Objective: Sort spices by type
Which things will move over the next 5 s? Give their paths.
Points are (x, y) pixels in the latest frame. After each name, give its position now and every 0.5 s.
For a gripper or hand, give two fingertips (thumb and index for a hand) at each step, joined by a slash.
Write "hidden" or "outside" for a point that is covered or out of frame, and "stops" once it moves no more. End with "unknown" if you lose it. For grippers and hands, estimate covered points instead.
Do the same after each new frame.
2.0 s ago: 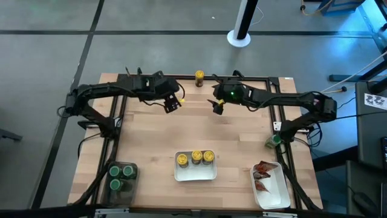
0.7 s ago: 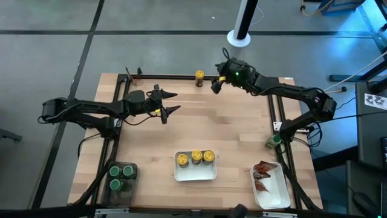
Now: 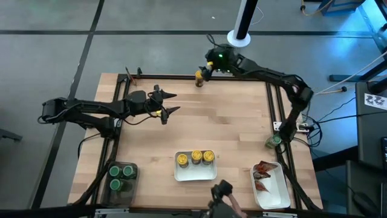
yellow-capped spice jar: (199, 79) (199, 79) (199, 79) (199, 79) (198, 82) (199, 95) (200, 130) (203, 162) (203, 170) (204, 170) (206, 169)
human hand: (222, 199)/(229, 194) (213, 195)/(221, 190) (212, 193)/(220, 188) (211, 195)/(218, 191) (212, 208)/(217, 203) outside outside outside outside outside outside
robot's left gripper: (177, 96)/(180, 107) (177, 96)/(180, 107) (177, 96)/(180, 107) (177, 96)/(180, 107) (177, 96)/(180, 107) (177, 96)/(180, 107) (178, 103)/(181, 114) (179, 113)/(180, 125) (179, 118)/(180, 129) stops
robot's right gripper: (199, 67)/(207, 57) (196, 76)/(203, 67) (196, 78)/(203, 69) (195, 79)/(200, 73) (196, 83)/(199, 76) (197, 96)/(199, 87) (199, 134)/(198, 123) (202, 167)/(201, 156) (202, 176)/(201, 164) (202, 173)/(202, 163) (204, 171)/(204, 161)

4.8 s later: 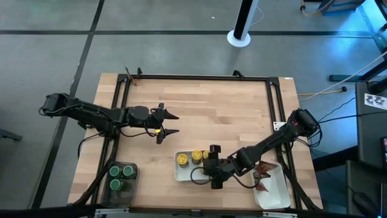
robot's right gripper: (203, 172)/(203, 161) (205, 171)/(205, 160) (205, 171)/(206, 160) (208, 172)/(209, 155) (221, 161)/(223, 143) (240, 146)/(245, 129) (260, 142)/(266, 128) (272, 147)/(276, 133) (272, 147)/(277, 132) stops

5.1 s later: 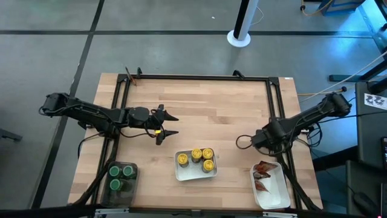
robot's left gripper: (179, 121)/(179, 132) (179, 121)/(179, 132) (179, 121)/(179, 132) (179, 121)/(179, 132) (186, 123)/(187, 134) (206, 127)/(206, 138) (223, 125)/(224, 134) (225, 130)/(225, 132) (226, 131)/(226, 132) (225, 132)/(225, 133) (201, 131)/(201, 132)
robot's right gripper: (274, 145)/(275, 134) (276, 145)/(276, 135) (275, 144)/(275, 135) (260, 142)/(261, 134) (243, 142)/(244, 133) (237, 140)/(239, 132) (238, 137)/(238, 128) (237, 137)/(238, 128) (232, 135)/(233, 126) (231, 135)/(232, 126) (228, 139)/(230, 131)

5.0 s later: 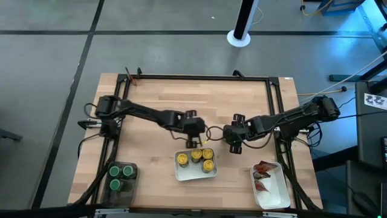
green-capped spice jar: (227, 139) (227, 139) (227, 138) (227, 137) (227, 137) (227, 136) (208, 145) (188, 154) (171, 164) (161, 173) (150, 182)
robot's left gripper: (201, 131)/(201, 132) (190, 141)/(190, 142) (185, 143)/(184, 144) (175, 148)/(175, 149) (175, 149)/(175, 150) (178, 149)/(178, 151) (174, 148)/(174, 156) (158, 145)/(157, 153) (147, 139)/(146, 147) stops
robot's right gripper: (228, 139)/(230, 131) (225, 140)/(227, 130) (227, 138)/(230, 125) (227, 140)/(231, 127) (225, 140)/(228, 128) (225, 138)/(227, 130) (218, 135)/(219, 127) (198, 144)/(199, 134) (166, 169)/(167, 158) (144, 181)/(145, 170) (143, 185)/(143, 174)

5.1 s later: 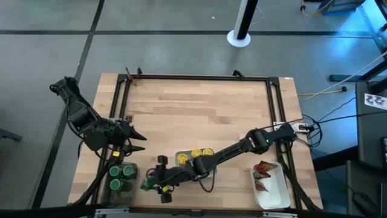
green-capped spice jar: (148, 183) (160, 179) (160, 179) (160, 179) (160, 179) (160, 179) (160, 179) (160, 178) (158, 179) (145, 183) (130, 183)
robot's left gripper: (147, 140)/(146, 148) (149, 143)/(147, 151) (149, 143)/(148, 152) (152, 144)/(149, 157) (158, 166)/(154, 179) (160, 175)/(159, 189) (161, 170)/(161, 183) (164, 171)/(164, 183) (164, 175)/(164, 184) (152, 179)/(151, 189) (133, 178)/(132, 188)
robot's right gripper: (147, 187)/(147, 176) (159, 183)/(158, 173) (158, 186)/(158, 170) (170, 188)/(169, 169) (186, 193)/(188, 173) (192, 197)/(198, 179) stops

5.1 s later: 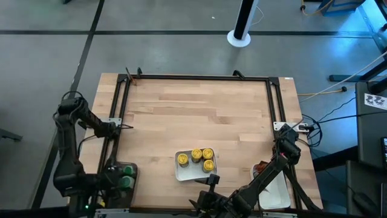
robot's left gripper: (132, 177)/(131, 187) (132, 174)/(133, 183) (134, 175)/(134, 184) (134, 174)/(134, 186) (134, 173)/(133, 185) (148, 158)/(149, 170) (154, 129)/(155, 141) (152, 98)/(157, 108) (141, 84)/(149, 91) (132, 77)/(142, 81) (131, 74)/(140, 77)
robot's right gripper: (189, 199)/(196, 181) (189, 199)/(195, 181) (189, 199)/(195, 181) (189, 199)/(195, 181) (189, 199)/(195, 181) (184, 188)/(191, 171) (192, 147)/(201, 132) (206, 104)/(215, 92) (217, 101)/(224, 89) (223, 100)/(230, 91) (222, 99)/(229, 90)

